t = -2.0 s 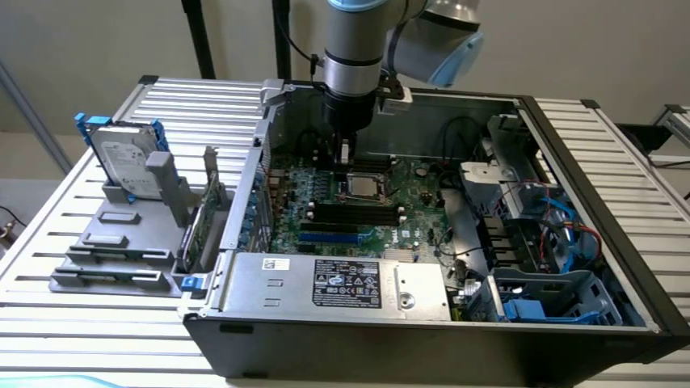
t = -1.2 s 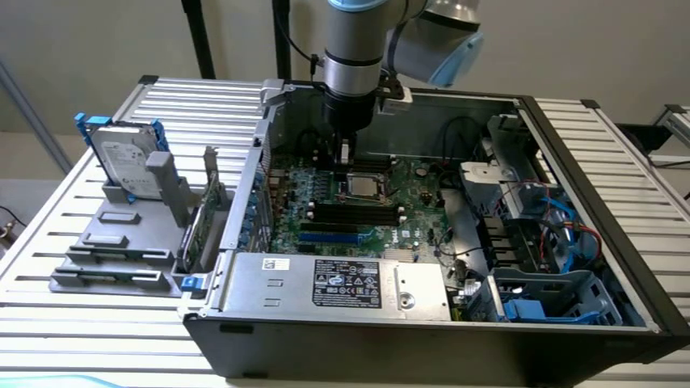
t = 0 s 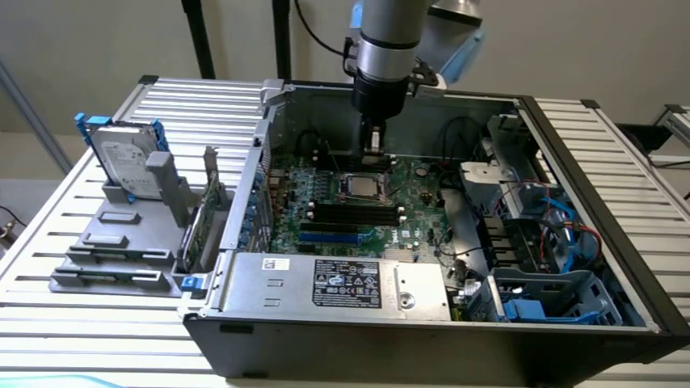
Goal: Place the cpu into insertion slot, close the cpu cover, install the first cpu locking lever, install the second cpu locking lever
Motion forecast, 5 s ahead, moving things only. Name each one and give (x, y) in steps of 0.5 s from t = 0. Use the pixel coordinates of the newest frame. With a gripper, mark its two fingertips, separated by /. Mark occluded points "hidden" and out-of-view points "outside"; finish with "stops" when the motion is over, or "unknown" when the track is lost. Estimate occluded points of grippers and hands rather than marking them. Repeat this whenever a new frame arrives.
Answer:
metal CPU socket cover: (397, 184) (397, 184) (397, 184) (397, 184) (397, 184) (397, 184) (397, 184) (397, 184) (392, 182) (387, 179) (382, 177)
gripper: (362, 174)/(362, 174) (377, 167)/(377, 166) (391, 161)/(391, 161) (405, 161)/(405, 161) (419, 162)/(419, 162) (423, 166)/(423, 166) (421, 170)/(421, 170) (416, 174)/(416, 173) (407, 173)/(407, 173) (399, 173)/(399, 172) (390, 173)/(389, 173)

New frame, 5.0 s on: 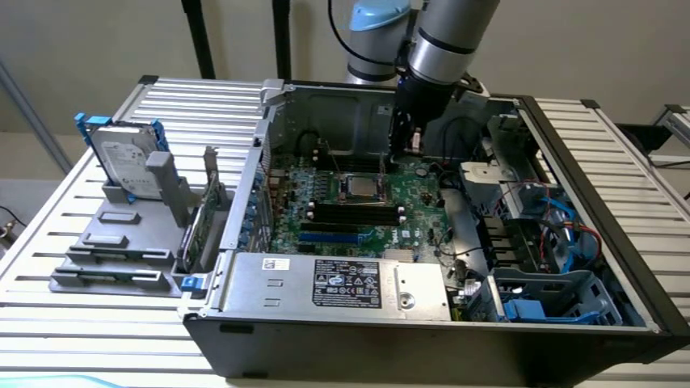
metal CPU socket cover: (382, 177) (375, 178) (370, 179) (365, 182) (365, 184) stops
gripper: (390, 173)/(389, 173) (378, 175)/(378, 175) (366, 177)/(366, 176) (353, 178)/(353, 178) (342, 181)/(342, 181) (340, 185)/(340, 185) (340, 189)/(340, 189) (340, 191)/(340, 190) (338, 187)/(338, 187) (330, 187)/(330, 187) (322, 187)/(322, 187)

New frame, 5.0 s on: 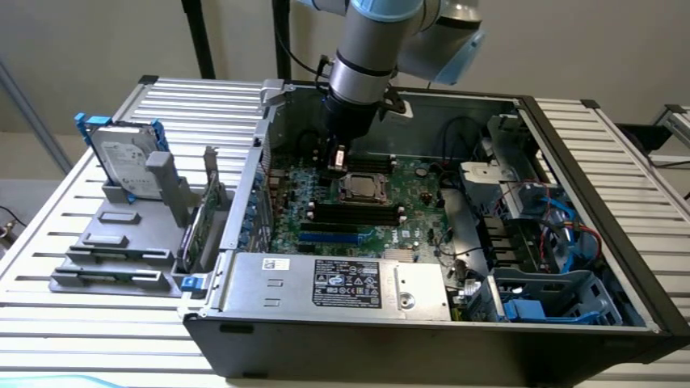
gripper: (322, 187)/(322, 187) (322, 187)/(322, 187) (322, 187)/(322, 187) (321, 187)/(321, 187) (317, 183)/(317, 182) (315, 177)/(315, 177) (314, 172)/(314, 172) (313, 170)/(313, 170) (312, 169)/(312, 168) (311, 166)/(311, 166) (310, 163)/(310, 163)

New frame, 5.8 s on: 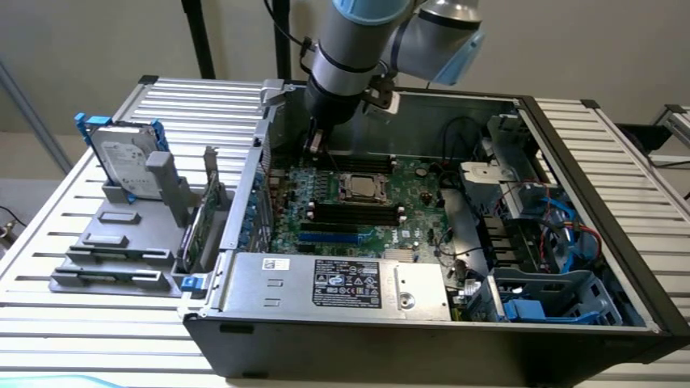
metal CPU locking lever: (331, 158) (331, 158) (333, 158) (339, 158) (344, 158) (347, 158) (349, 159) stops
gripper: (310, 157)/(310, 157) (311, 153)/(311, 153) (313, 152)/(313, 151) (316, 150)/(317, 149) (340, 149)/(340, 149) (349, 151)/(349, 151) (349, 154)/(350, 154) (350, 155)/(350, 154) (349, 158)/(349, 158) (345, 160)/(345, 159) (344, 162)/(344, 162)

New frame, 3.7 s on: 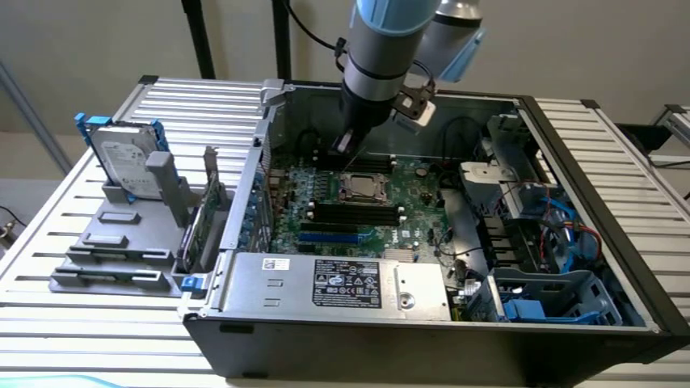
gripper: (350, 156)/(350, 155) (347, 159)/(348, 159) (345, 160)/(345, 160) (344, 164)/(344, 163) stops

